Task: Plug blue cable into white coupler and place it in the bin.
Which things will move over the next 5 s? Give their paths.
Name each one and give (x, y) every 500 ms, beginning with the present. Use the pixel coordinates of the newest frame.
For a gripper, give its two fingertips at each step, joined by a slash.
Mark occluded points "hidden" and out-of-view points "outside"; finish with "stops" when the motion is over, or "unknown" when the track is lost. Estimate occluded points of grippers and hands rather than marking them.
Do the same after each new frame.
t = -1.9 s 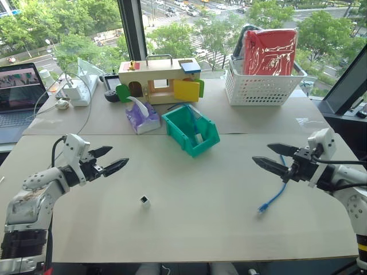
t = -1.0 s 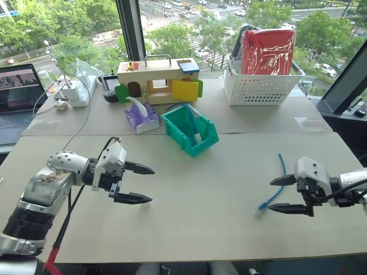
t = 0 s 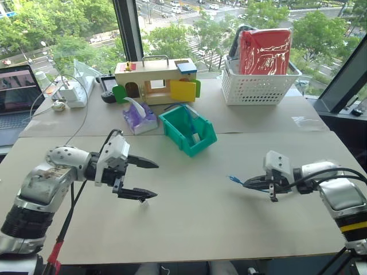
blue network cable: (259, 189) (224, 193) (218, 194) (219, 194) (218, 194) (218, 193) (232, 185) (266, 115) (288, 82) (292, 82) (296, 84)
left gripper: (159, 167)/(158, 195) (187, 170)/(184, 196) (188, 178)/(182, 202) (187, 182)/(185, 196) (190, 182)/(188, 193) (191, 182)/(190, 189) (200, 175)/(199, 179) (222, 123)/(223, 128) (238, 101)/(240, 107) (242, 101)/(244, 106) (245, 102)/(247, 107)
right gripper: (244, 183)/(243, 186) (209, 189)/(208, 192) (201, 191)/(201, 194) (203, 191)/(203, 194) (203, 191)/(203, 194) (203, 191)/(203, 194) (229, 153)/(222, 168) (247, 126)/(236, 139) (255, 114)/(247, 116) (258, 101)/(250, 100) (261, 91)/(253, 88)

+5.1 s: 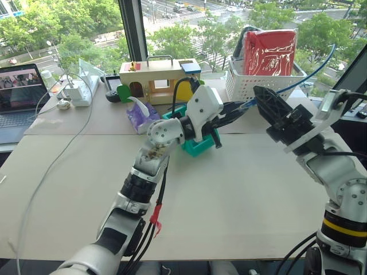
blue network cable: (296, 84) (299, 80) (297, 80) (290, 82) (276, 87) (278, 89) (278, 90) (278, 90) (275, 88) stops
small white coupler: hidden hidden hidden (144, 201) (144, 201) (144, 201) (151, 180) (153, 156) hidden hidden hidden
left gripper: (245, 102)/(248, 108) (245, 102)/(248, 108) (241, 97)/(251, 112) (154, 122)/(163, 144) (140, 185)/(144, 209) (156, 190)/(159, 207) (165, 177)/(167, 184) (154, 151)/(161, 152) (115, 151)/(122, 152) (108, 153)/(130, 154) (105, 151)/(130, 154)
right gripper: (261, 89)/(254, 87) (253, 92)/(251, 92) (253, 93)/(251, 92) (246, 96)/(243, 96) (237, 103)/(235, 103) (239, 105)/(236, 105) (239, 105)/(236, 105) (238, 105)/(235, 105) stops

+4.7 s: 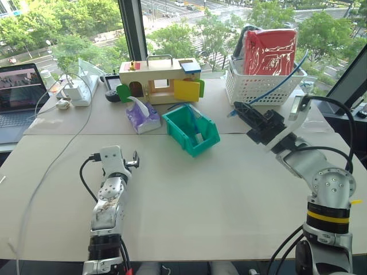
small white coupler: hidden hidden hidden (112, 163) (112, 163) (116, 163) (128, 164) (161, 171) (168, 177) stops
left gripper: (106, 151)/(136, 151) (105, 150)/(127, 156) (103, 149)/(118, 161) (105, 151)/(115, 165) (111, 155)/(121, 169) (121, 157)/(128, 166) (138, 160)/(141, 165) (172, 168)/(174, 175) (178, 175)/(180, 182) (177, 171)/(181, 183) (170, 162)/(180, 181)

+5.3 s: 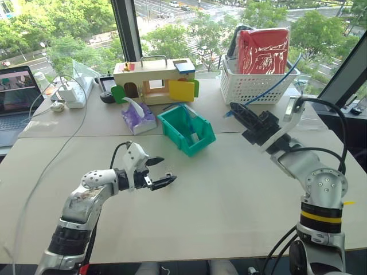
blue network cable: (268, 91) (264, 93) (261, 96) (266, 96) (274, 97) (283, 97) (292, 96) (289, 93) (281, 90) (279, 91) (268, 98)
small white coupler: (170, 177) (170, 177) (171, 178) (171, 177) (170, 177) (175, 181) (180, 184) stops
left gripper: (165, 159)/(177, 176) (163, 160)/(181, 171) (165, 173)/(185, 182) (169, 173)/(181, 178) (170, 174)/(177, 177) (179, 179)/(181, 184) (187, 184)/(185, 191) (185, 172)/(178, 194) (173, 153)/(173, 176) (159, 166)/(176, 176) (169, 174)/(189, 185)
right gripper: (233, 104)/(230, 103) (230, 105)/(227, 105) (227, 107)/(224, 107) (232, 108)/(229, 108) (237, 110)/(234, 110) (244, 108)/(241, 107) (251, 106)/(248, 105) (249, 104)/(246, 104) (240, 103)/(237, 103) (238, 105)/(235, 105) (232, 109)/(229, 108)

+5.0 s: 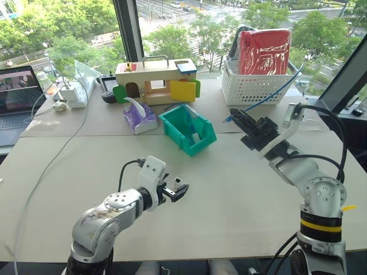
blue network cable: (268, 98) (274, 95) (274, 95) (257, 114) (240, 134) (229, 150) (225, 153) (225, 153) (226, 146) (224, 145) (220, 144)
small white coupler: (178, 183) (178, 183) (180, 176) (185, 177) (191, 178) (194, 179) (194, 180) (194, 180) (197, 178) stops
left gripper: (169, 174)/(189, 185) (174, 179)/(188, 184) (181, 174)/(188, 179) (187, 176)/(192, 182) (193, 178)/(196, 184) (197, 180)/(199, 186) (197, 180)/(200, 186) (197, 180)/(200, 186) (200, 179)/(203, 184) stops
right gripper: (232, 109)/(229, 108) (236, 108)/(233, 108) (236, 108)/(233, 108) (224, 129)/(221, 129) (212, 150)/(209, 150) (204, 165)/(201, 166) stops

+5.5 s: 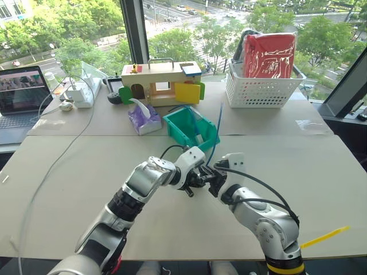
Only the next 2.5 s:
blue network cable: (215, 143) (215, 144) (221, 149) (226, 100) (160, 118) (170, 123)
small white coupler: (200, 179) (198, 180) (198, 184) (210, 141) (186, 143) (187, 144)
left gripper: (203, 179)/(206, 184) (202, 179)/(205, 185) (167, 162)/(175, 176) (165, 162)/(173, 180) (164, 176)/(176, 195) (150, 154)/(166, 168)
right gripper: (202, 166)/(198, 166) (200, 167)/(197, 168) (203, 169)/(200, 170) (213, 125)/(209, 128) (178, 122)/(174, 125) (213, 72)/(196, 78)

